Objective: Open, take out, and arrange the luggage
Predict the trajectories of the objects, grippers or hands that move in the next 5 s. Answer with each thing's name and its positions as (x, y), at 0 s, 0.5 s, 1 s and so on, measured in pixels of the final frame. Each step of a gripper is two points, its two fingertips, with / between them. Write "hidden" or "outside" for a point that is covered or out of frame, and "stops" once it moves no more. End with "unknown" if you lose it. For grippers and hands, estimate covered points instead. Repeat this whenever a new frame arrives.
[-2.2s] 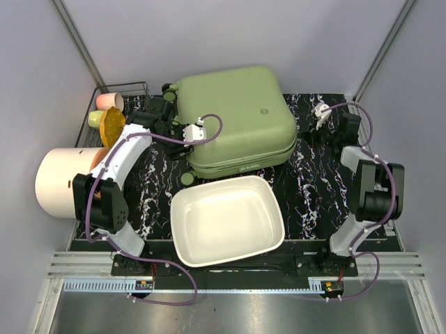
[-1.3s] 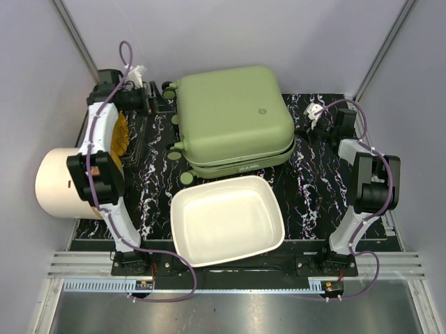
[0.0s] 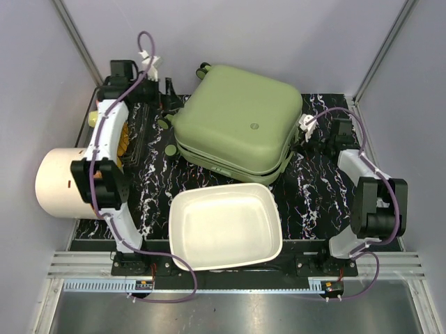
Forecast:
green hard-shell suitcase: (237, 125) (237, 124) (240, 123) (245, 122) (237, 124) (234, 124) (238, 123) (238, 123) (238, 123) (237, 123) (228, 123)
robot's left gripper: (167, 99)/(183, 104) (158, 136)/(173, 132) (164, 120)/(177, 116) (173, 94)/(187, 94) (173, 109)/(188, 110) (164, 115)/(179, 113) (175, 106)/(190, 113) (268, 155)/(272, 168) (274, 166)/(278, 176) (272, 168)/(273, 170) (250, 175)/(251, 176)
robot's right gripper: (292, 148)/(292, 148) (303, 122)/(303, 122) (302, 126)/(302, 126) (295, 151)/(295, 151) (271, 164)/(271, 164) (284, 158)/(284, 158) (299, 147)/(299, 147) stops

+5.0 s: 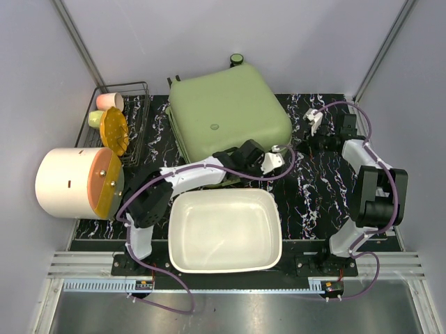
robot's left gripper: (252, 175)/(252, 176) (244, 177)/(244, 178) (242, 178)/(242, 179) (242, 178)/(242, 179) (242, 178)/(242, 179) (242, 178)/(242, 179) (235, 174)/(239, 189) (229, 120)/(241, 142) (155, 124)/(174, 126) (155, 116)/(173, 112) (159, 113)/(174, 106)
robot's right gripper: (296, 149)/(296, 149) (300, 125)/(300, 125) (303, 146)/(309, 133) (286, 155)/(288, 141) (285, 149)/(285, 149) (284, 134)/(284, 134) (282, 132)/(284, 128) (300, 118)/(313, 109) (279, 161)/(288, 148) (241, 216)/(238, 200) (230, 207)/(229, 191)

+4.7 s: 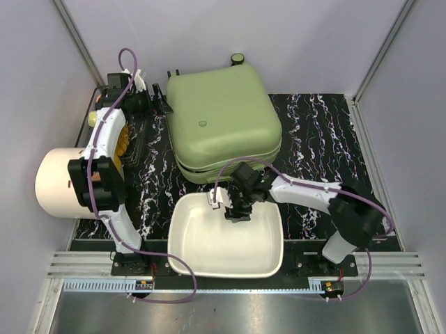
green hard-shell suitcase: (222, 122) (223, 122) (234, 121) (261, 121) (288, 120) (290, 120) (290, 120) (292, 120) (303, 117) (304, 119) (302, 120)
white rectangular basin: (226, 235) (228, 226) stops
robot's left gripper: (154, 116)/(171, 110) (167, 107)/(180, 101) (187, 98)/(199, 94) (224, 107)/(236, 101) (209, 153)/(220, 147) (223, 130)/(234, 126) (229, 132)/(242, 129) (230, 129)/(246, 127) (244, 119)/(259, 119) (255, 99)/(270, 99) (241, 107)/(255, 103)
robot's right gripper: (235, 221)/(232, 207) (230, 201)/(230, 182) (261, 143)/(276, 125) (282, 154)/(297, 136) (316, 140)/(333, 125) (309, 126)/(328, 111) (290, 119)/(310, 101) (272, 126)/(290, 106) (256, 132)/(271, 106) (264, 138)/(273, 112) (268, 131)/(282, 107)

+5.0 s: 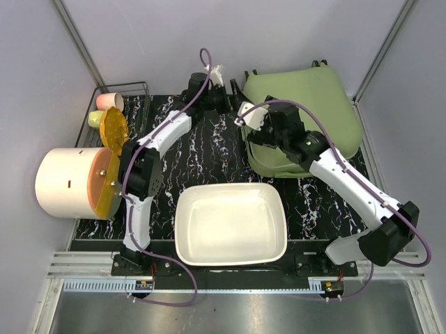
robot's left gripper: (240, 107)/(254, 104) (233, 123)/(248, 118) (229, 132)/(244, 126) (231, 132)/(246, 127) (231, 132)/(246, 127) (231, 125)/(247, 122) (228, 127)/(245, 123) (228, 133)/(244, 129) (228, 132)/(244, 128) (231, 131)/(247, 127) (234, 132)/(249, 127)
robot's right gripper: (269, 131)/(282, 107) (278, 121)/(297, 100) (276, 124)/(295, 102) stops

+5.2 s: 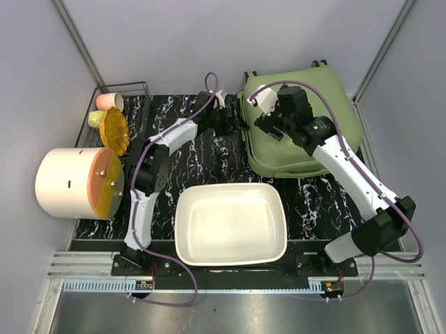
green hard-shell suitcase: (302, 120) (302, 120) (303, 120) (311, 118) (314, 117) (308, 122) (308, 122) (308, 122) (308, 122) (309, 122) (312, 121)
robot's left gripper: (234, 133)/(248, 128) (235, 135)/(247, 130) (238, 135)/(253, 130) (253, 124)/(270, 121) (270, 99)/(285, 96) (255, 113)/(268, 107) (243, 124)/(256, 118) (243, 135)/(255, 129) (244, 137)/(257, 131) (245, 136)/(260, 131) (250, 132)/(266, 128)
robot's right gripper: (275, 125)/(293, 104) (274, 126)/(291, 104) (272, 128)/(290, 106) (263, 126)/(280, 101) (278, 134)/(289, 109) (288, 118)/(304, 94) (292, 119)/(312, 96) (292, 120)/(312, 98) (292, 120)/(312, 98) (288, 123)/(307, 101) (283, 128)/(302, 105)

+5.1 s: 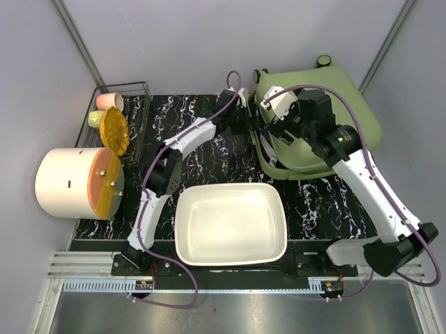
green hard-shell suitcase: (313, 121) (321, 118) (323, 115) (325, 112) (336, 107) (351, 103) (352, 102) (351, 102) (345, 103) (340, 109) (334, 113)
robot's left gripper: (251, 131)/(268, 127) (264, 119)/(281, 116) (275, 110)/(290, 106) (270, 113)/(284, 108) (253, 132)/(271, 127) (256, 135)/(261, 134) (250, 124)/(250, 124) (248, 123)/(248, 123) (247, 123)/(247, 123) (228, 124)/(229, 124) (221, 123)/(223, 122)
robot's right gripper: (282, 128)/(301, 105) (281, 142)/(298, 116) (291, 138)/(300, 114) (315, 110)/(327, 88) (361, 81)/(381, 59) (411, 71)/(440, 48) (415, 71)/(444, 48) (380, 94)/(408, 68) (369, 104)/(390, 77) (373, 124)/(395, 102) (344, 138)/(361, 114)

